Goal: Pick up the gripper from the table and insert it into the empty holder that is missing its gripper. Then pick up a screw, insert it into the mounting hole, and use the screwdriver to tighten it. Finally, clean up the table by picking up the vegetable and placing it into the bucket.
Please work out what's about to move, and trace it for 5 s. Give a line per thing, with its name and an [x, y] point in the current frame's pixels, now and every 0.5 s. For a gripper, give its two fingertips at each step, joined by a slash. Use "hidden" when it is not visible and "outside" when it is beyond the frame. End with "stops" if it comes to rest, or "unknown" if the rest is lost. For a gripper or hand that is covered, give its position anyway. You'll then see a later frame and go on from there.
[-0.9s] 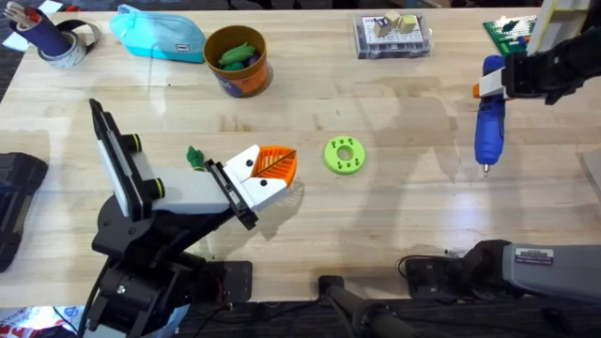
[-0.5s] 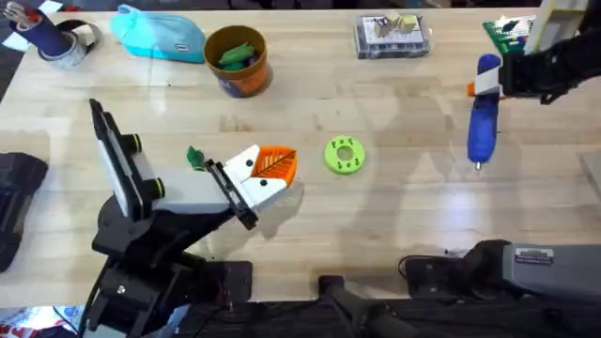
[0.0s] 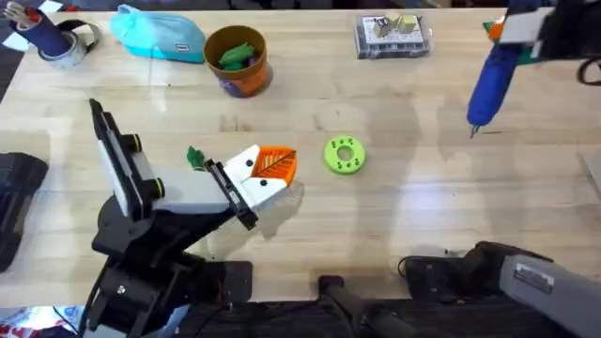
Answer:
blue electric screwdriver: [501, 60] [453, 56] [314, 61] [267, 62] [237, 64] [232, 66] [228, 69] [229, 69] [231, 69] [230, 68] [227, 65]
robot's right gripper: [498, 35]/[501, 35] [452, 27]/[455, 27] [302, 31]/[304, 29] [245, 18]/[246, 15] [199, 51]/[201, 46] [199, 57]/[200, 52] [200, 59]/[201, 55] [196, 52]/[197, 47] [203, 48]/[204, 44] [205, 54]/[206, 50] [204, 55]/[205, 52]

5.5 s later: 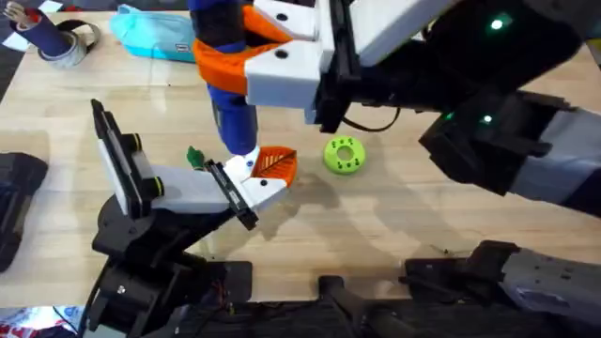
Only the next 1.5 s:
blue electric screwdriver: [224, 62] [280, 31] [342, 57] [404, 83]
robot's right gripper: [196, 43]/[197, 39] outside [381, 29]/[383, 28] [402, 76]/[403, 75]

